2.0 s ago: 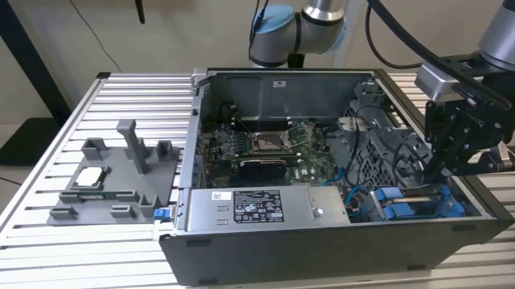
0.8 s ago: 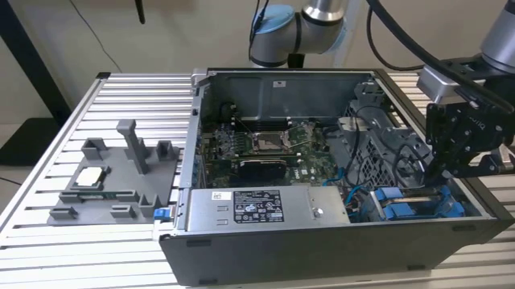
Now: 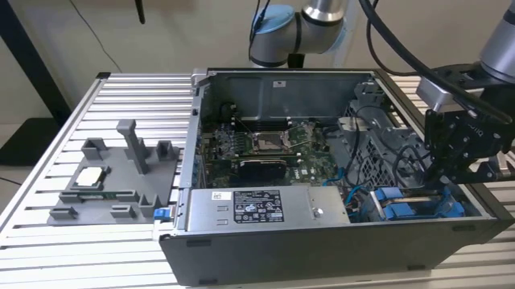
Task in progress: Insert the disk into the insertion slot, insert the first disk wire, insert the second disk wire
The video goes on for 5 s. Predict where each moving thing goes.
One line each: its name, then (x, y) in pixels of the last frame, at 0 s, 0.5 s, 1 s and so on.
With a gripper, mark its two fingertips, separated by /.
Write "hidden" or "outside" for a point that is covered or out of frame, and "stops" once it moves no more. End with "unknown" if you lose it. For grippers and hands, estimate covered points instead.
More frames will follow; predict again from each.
gripper: (431, 182)/(435, 187) (429, 181)/(432, 186) (428, 182)/(432, 187) (428, 182)/(431, 187) (426, 183)/(430, 188) (425, 184)/(428, 189) (423, 186)/(427, 191) (427, 178)/(433, 187) (432, 171)/(439, 180) (435, 167)/(442, 176) (435, 167)/(442, 176)

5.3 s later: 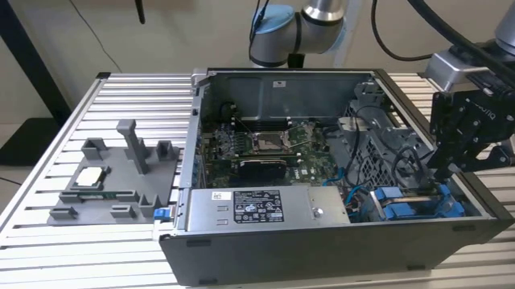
gripper: (435, 167)/(442, 176) (437, 167)/(444, 176) (439, 167)/(446, 176) (440, 164)/(448, 173) (443, 161)/(451, 170) (446, 160)/(453, 169) (452, 160)/(460, 169) (457, 160)/(465, 169) (462, 160)/(470, 169) stops

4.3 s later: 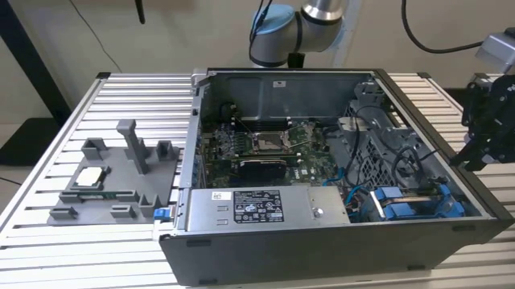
gripper: (464, 160)/(473, 168) (464, 159)/(473, 168) (463, 157)/(471, 166) (461, 156)/(468, 165) (459, 154)/(467, 163) (457, 152)/(464, 161) (451, 150)/(458, 159) stops

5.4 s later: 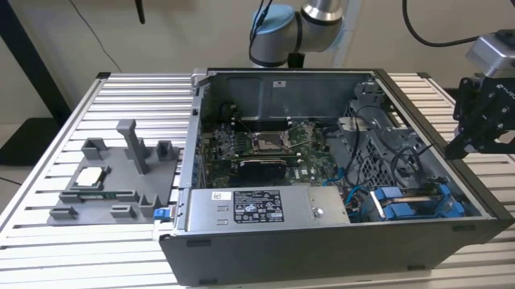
thin black disk wire: (418, 153) (418, 152) (417, 151) (414, 150) (411, 149) (409, 148) (406, 148) stops
gripper: (453, 152)/(455, 156) (453, 151)/(455, 154) (454, 148)/(456, 151) (451, 146)/(454, 149) (447, 146)/(449, 149) (442, 145)/(444, 149) (439, 146)/(441, 149) (438, 146)/(441, 149) (436, 146)/(439, 149) (435, 147)/(437, 151) (429, 149)/(432, 152)

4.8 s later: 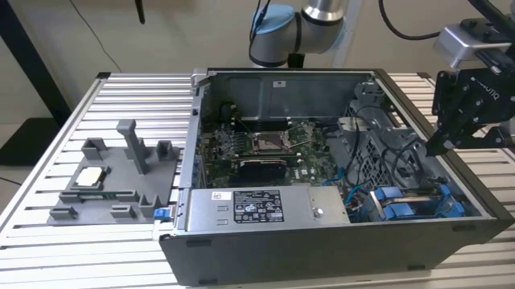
gripper: (433, 149)/(435, 152) (425, 149)/(428, 152) (423, 151)/(426, 155) (424, 154)/(426, 157) (424, 154)/(426, 157) (424, 156)/(427, 159) (424, 159)/(427, 163) (424, 163)/(426, 166) (423, 167)/(425, 171) stops

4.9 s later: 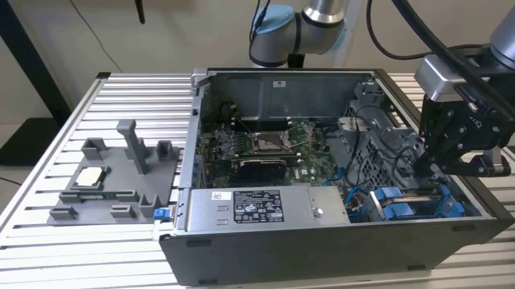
gripper: (421, 170)/(423, 173) (421, 170)/(423, 173) (420, 172)/(422, 175) (418, 175)/(420, 178) (416, 177)/(418, 180) (416, 177)/(418, 181) (416, 178)/(418, 181) (415, 178)/(417, 182) stops

